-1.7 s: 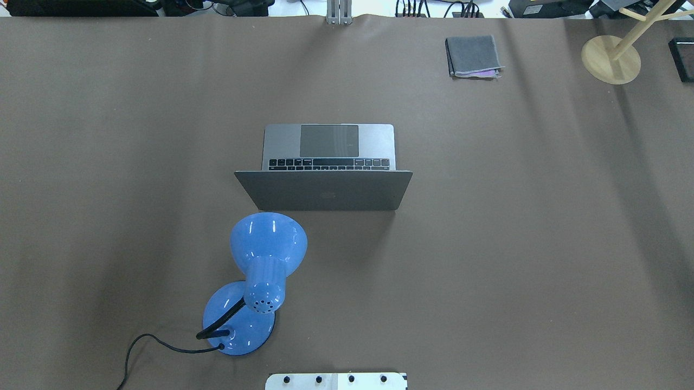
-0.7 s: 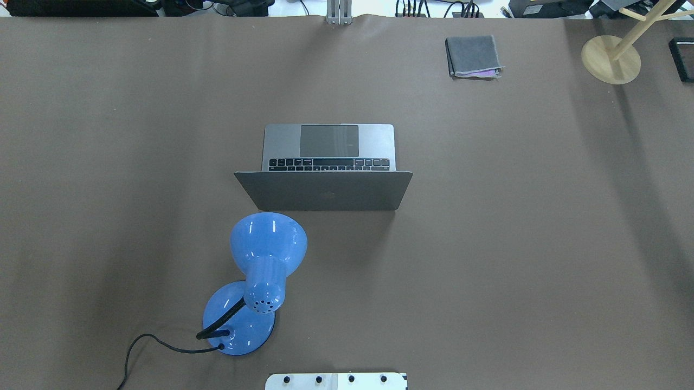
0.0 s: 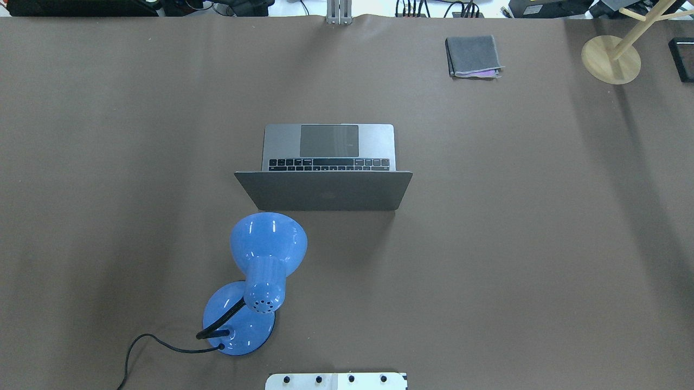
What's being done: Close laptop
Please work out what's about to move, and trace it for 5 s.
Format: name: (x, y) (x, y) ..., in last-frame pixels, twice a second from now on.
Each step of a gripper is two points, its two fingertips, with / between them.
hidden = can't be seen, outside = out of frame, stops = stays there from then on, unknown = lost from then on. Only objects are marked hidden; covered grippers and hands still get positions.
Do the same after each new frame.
robot's left gripper: outside outside outside/(20, 89) (100, 134)/(141, 125) (161, 176)/(179, 172) (191, 208)/(191, 208) (213, 230)/(213, 230) (248, 229)/(248, 229) (269, 226)/(269, 226) (283, 204)/(283, 204) (288, 163)/(288, 163)
robot's right gripper: outside outside (640, 95)/(681, 93) (535, 115)/(574, 120) (498, 167)/(509, 169) (487, 219)/(487, 219) (428, 258)/(428, 258) (402, 251)/(402, 251) (388, 224)/(388, 224) (371, 197)/(371, 197) (361, 161)/(361, 161)

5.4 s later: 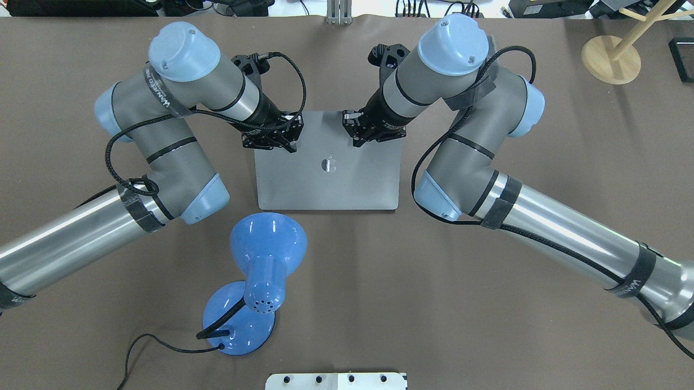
robot's left gripper: (293, 149)/(293, 149) (293, 144)/(293, 144) (295, 142)/(295, 142) (295, 145)/(295, 145) (299, 134)/(299, 134) (262, 123)/(279, 116) (148, 121)/(188, 113) (19, 134)/(64, 133) outside outside outside
robot's right gripper: (356, 144)/(356, 144) (356, 136)/(356, 136) (357, 136)/(357, 136) (355, 135)/(355, 135) (356, 124)/(356, 124) (383, 103)/(408, 110) (502, 84)/(539, 87) (591, 89)/(628, 86) (678, 100)/outside outside outside

